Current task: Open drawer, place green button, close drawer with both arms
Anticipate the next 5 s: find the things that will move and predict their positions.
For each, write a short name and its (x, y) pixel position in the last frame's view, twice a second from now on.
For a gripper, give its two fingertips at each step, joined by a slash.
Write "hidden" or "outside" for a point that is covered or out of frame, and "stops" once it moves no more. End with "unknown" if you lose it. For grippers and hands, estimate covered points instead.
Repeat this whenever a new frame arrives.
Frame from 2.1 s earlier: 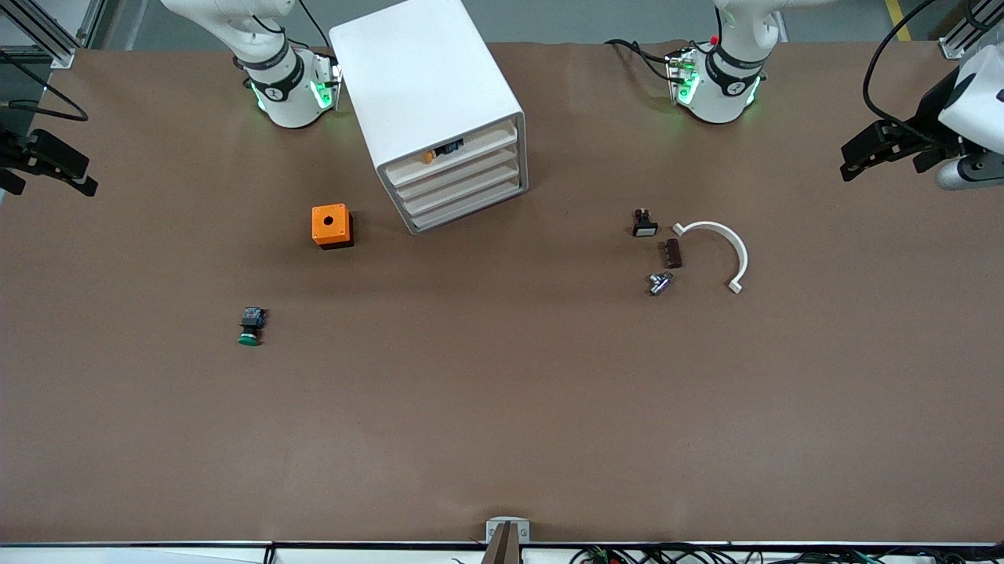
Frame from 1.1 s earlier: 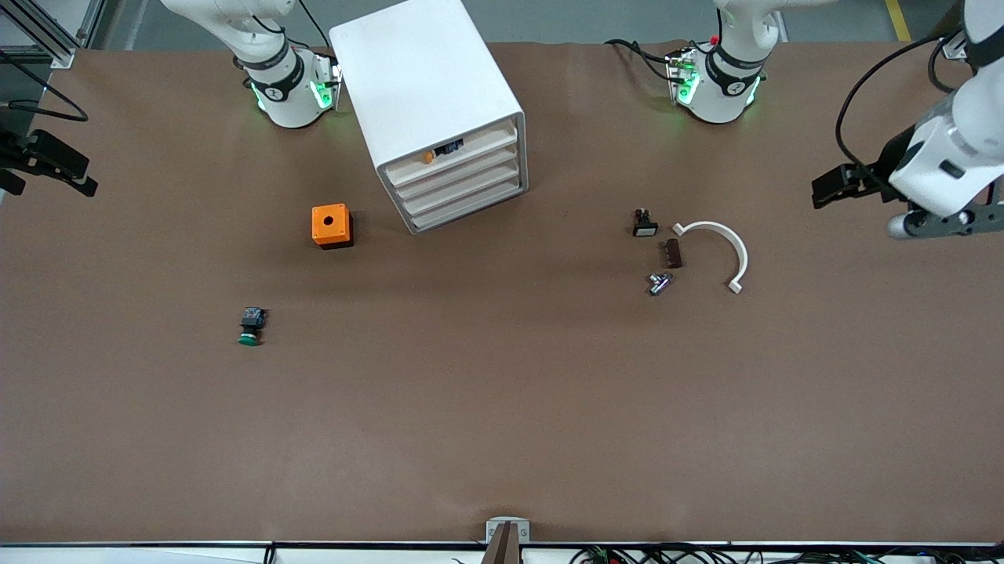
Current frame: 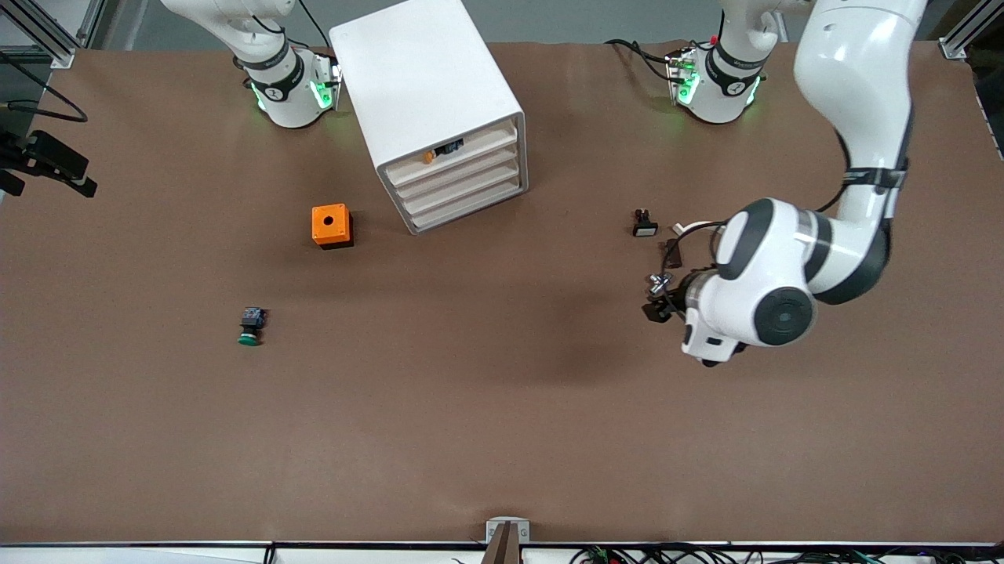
white drawer: (450, 166) (450, 166) (450, 166) (450, 166) (450, 166) (450, 166) (450, 166) (452, 170) (460, 186) (471, 207) (471, 207)
robot's left gripper: (653, 297)/(693, 272) (574, 291)/(595, 254) (530, 272)/(540, 232) (500, 252)/(502, 213) (483, 237)/(479, 205) (472, 209)/(467, 186) (469, 193)/(465, 176) (468, 187)/(467, 182) (486, 222)/(485, 218) (497, 245)/(495, 236) (509, 281)/(505, 247)
robot's right gripper: (24, 191)/(92, 192) (26, 192)/(93, 193) (27, 193)/(95, 194) (90, 228)/(148, 229) (149, 276)/(199, 276) (188, 301)/(232, 301) (211, 314)/(253, 316) (225, 320)/(265, 322) (230, 320)/(269, 323) (240, 320)/(266, 322) (247, 311)/(264, 313)

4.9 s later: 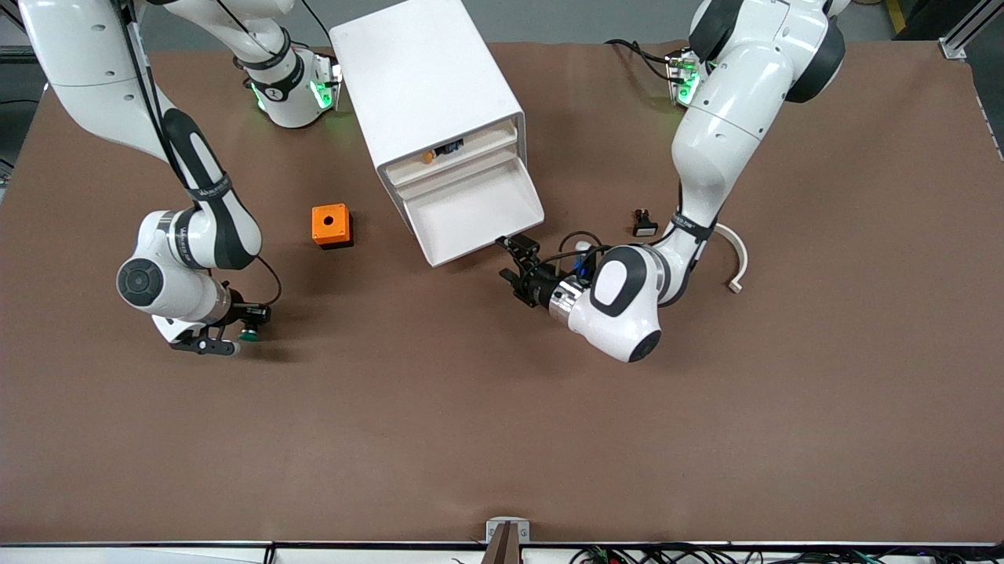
green push button: (251, 323) (262, 297) (346, 254) (408, 234) (453, 229) (477, 220) stops
robot's left gripper: (502, 268)/(498, 239) (546, 320)/(545, 280) (615, 339)/(624, 293) (680, 352)/(701, 310) (702, 352)/(741, 325) (687, 354)/(730, 332) (664, 348)/(711, 334) (650, 343)/(697, 331) (636, 339)/(684, 328) (575, 332)/(622, 329) (528, 304)/(572, 304)
robot's right gripper: (246, 315)/(263, 317) (259, 284)/(277, 289) (345, 235)/(361, 247) (411, 217)/(423, 232) (458, 215)/(467, 231) (484, 205)/(492, 221) (483, 207)/(491, 222) (478, 202)/(490, 226) (426, 181)/(444, 226) (325, 164)/(359, 209) (197, 156)/(249, 182)

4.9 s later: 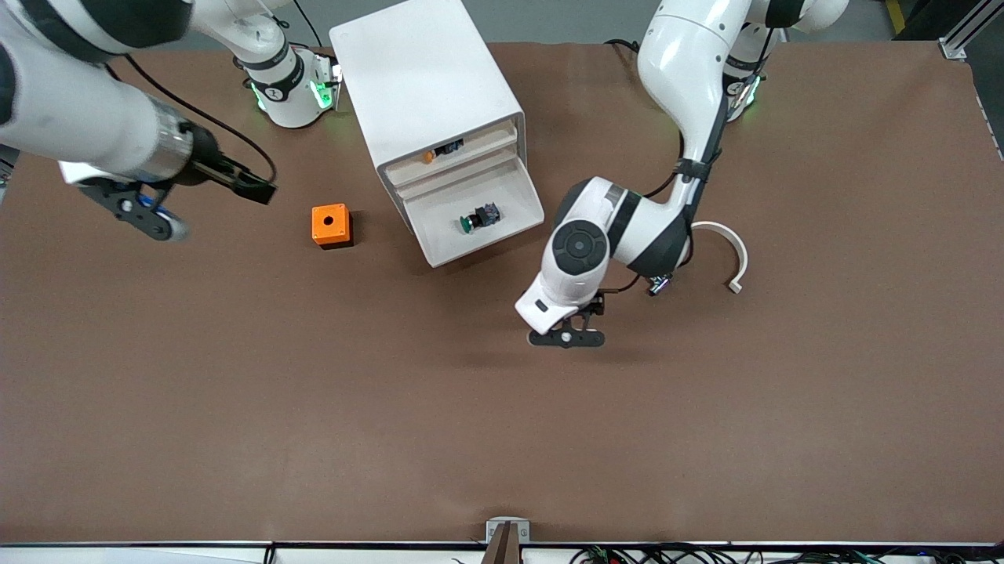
green push button: (480, 218) (480, 218) (478, 215) (472, 204) (463, 186) hidden hidden hidden hidden hidden hidden
white drawer: (471, 207) (471, 207) (469, 204) (462, 193) (454, 174) (451, 168) stops
robot's left gripper: (537, 311)/(582, 311) (501, 274)/(543, 272) (483, 254)/(524, 250) (473, 237)/(513, 233) (462, 215)/(502, 209) (455, 205)/(494, 198) (455, 199)/(493, 192) (474, 242)/(513, 230) (582, 322)/(625, 302) (724, 328)/(773, 304) (821, 284)/(879, 268)
robot's right gripper: (224, 158)/(273, 189) (119, 159)/(175, 171) (98, 151)/(156, 158) (84, 162)/(144, 165) (59, 160)/(122, 163) stops

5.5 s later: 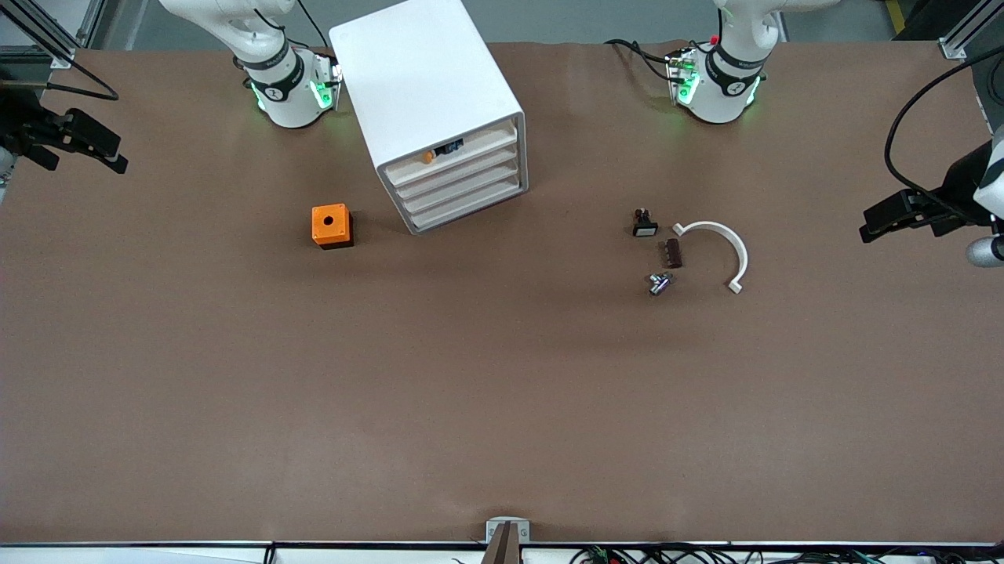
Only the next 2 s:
robot's left gripper: (863, 236)/(929, 229) (852, 209)/(917, 202) (843, 187)/(909, 182) (844, 183)/(912, 176) (848, 183)/(916, 176)

